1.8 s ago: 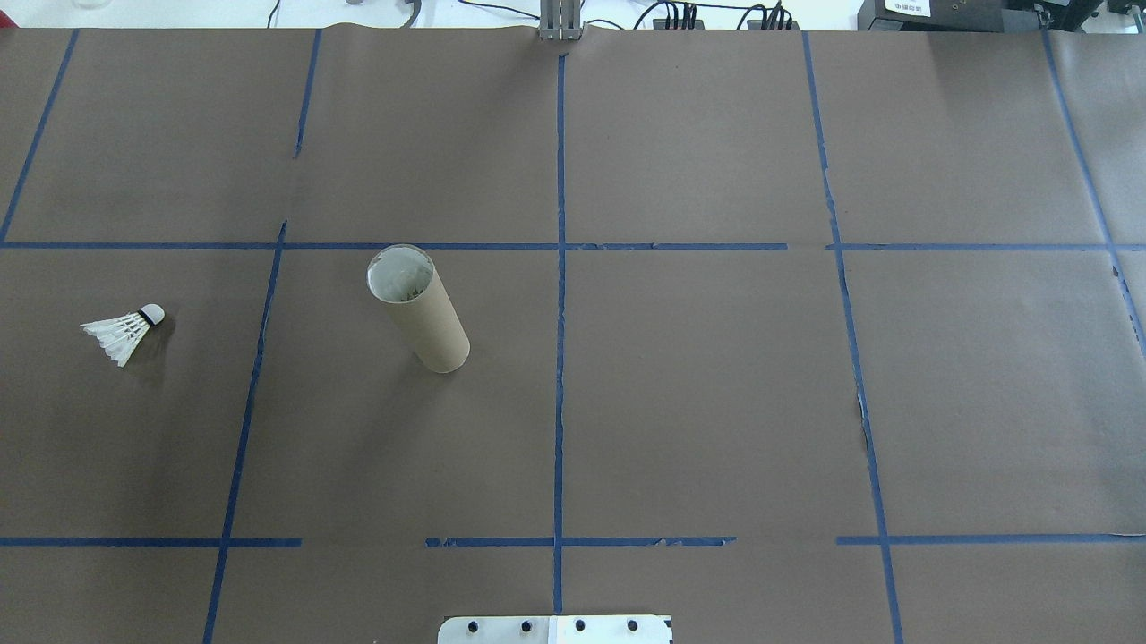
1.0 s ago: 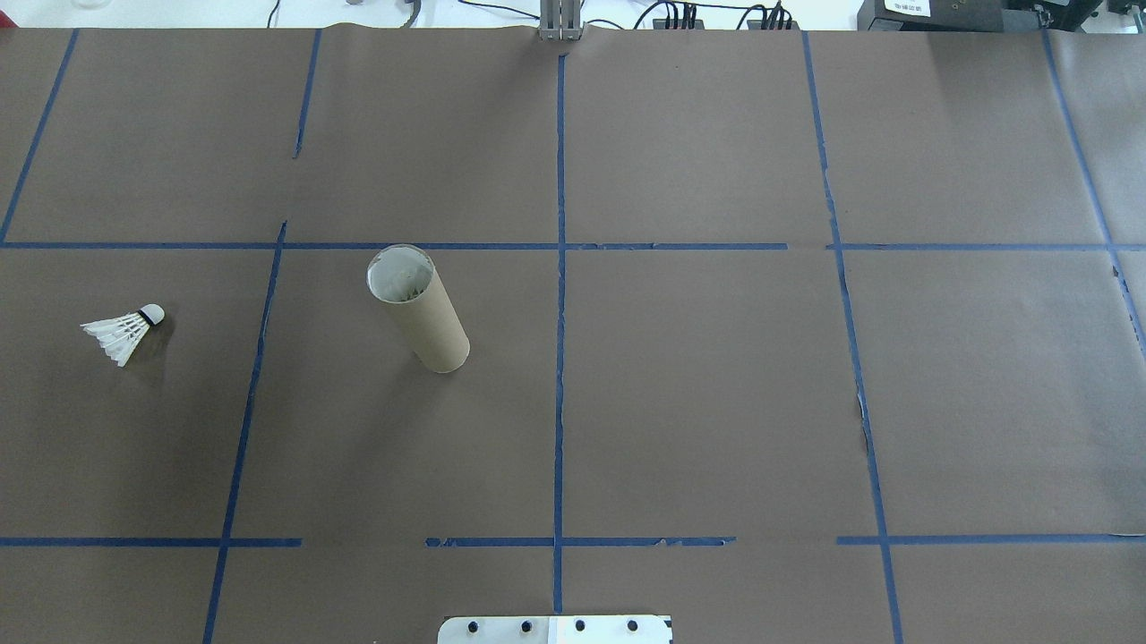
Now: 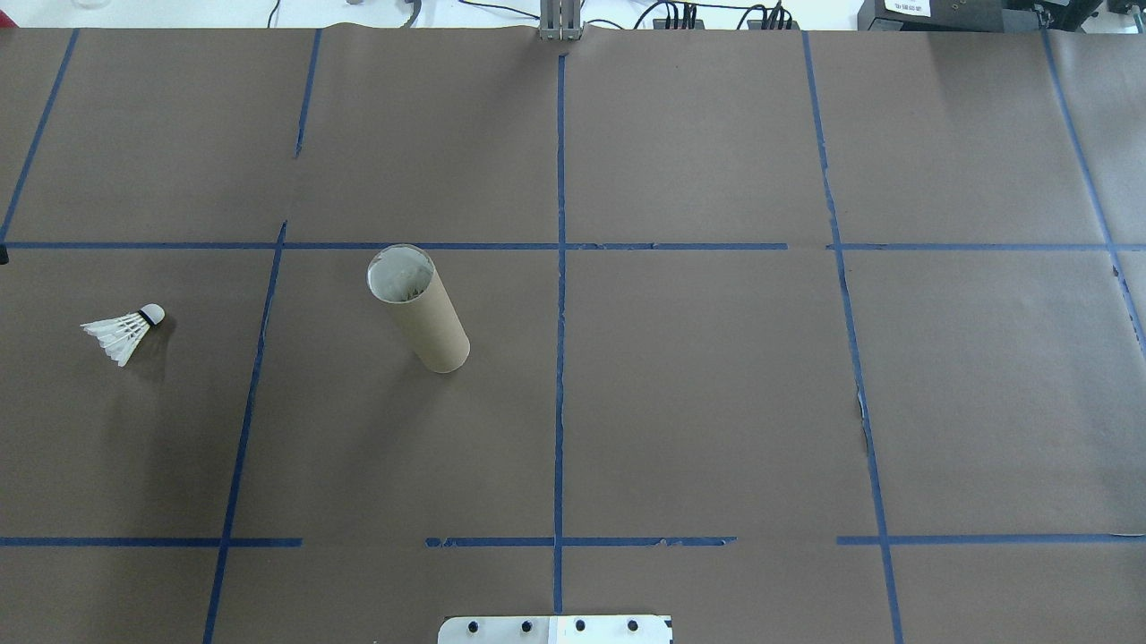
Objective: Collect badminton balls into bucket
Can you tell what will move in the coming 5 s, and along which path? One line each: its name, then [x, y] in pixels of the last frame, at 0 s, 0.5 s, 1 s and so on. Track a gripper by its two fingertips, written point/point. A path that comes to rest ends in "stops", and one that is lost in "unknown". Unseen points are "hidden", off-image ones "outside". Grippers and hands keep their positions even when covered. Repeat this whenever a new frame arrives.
white feather shuttlecock: [124, 333] [124, 333] [124, 333] [124, 333] [124, 333] [126, 335] [135, 340] [160, 332] [184, 302] [206, 252] [240, 223]
black robot gripper: outside [38, 310]/[0, 352] [85, 311]/[47, 352] [123, 305]/[85, 346] [133, 307]/[100, 340] [132, 321]/[117, 334] [138, 328]/[131, 333] [165, 317]/[158, 325] [193, 287]/[186, 294] [223, 234]/[215, 241] [267, 206]/[260, 213]

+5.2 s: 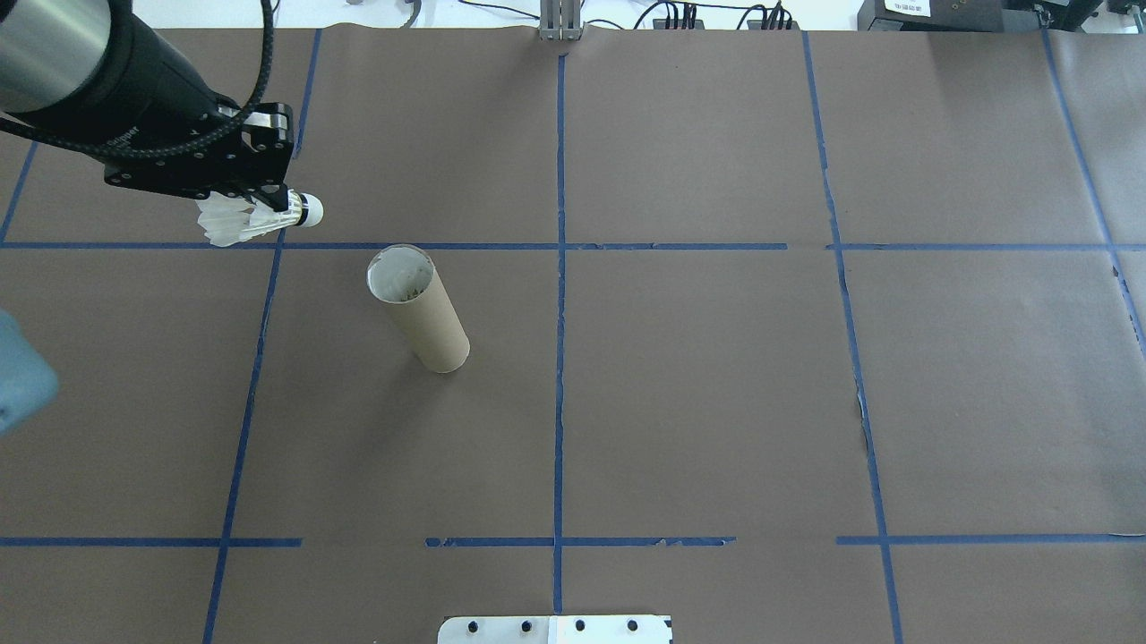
white feather shuttlecock: [254, 216] [307, 237] hidden hidden hidden hidden [399, 274] stops
black robot gripper: [286, 200]/[279, 207] [342, 232]/[335, 237] [378, 242]/[371, 247] [399, 252]/[392, 258] [414, 268]/[406, 273] [423, 269]/[399, 280] [392, 191]/[352, 207] [260, 101]/[221, 116] outside outside outside

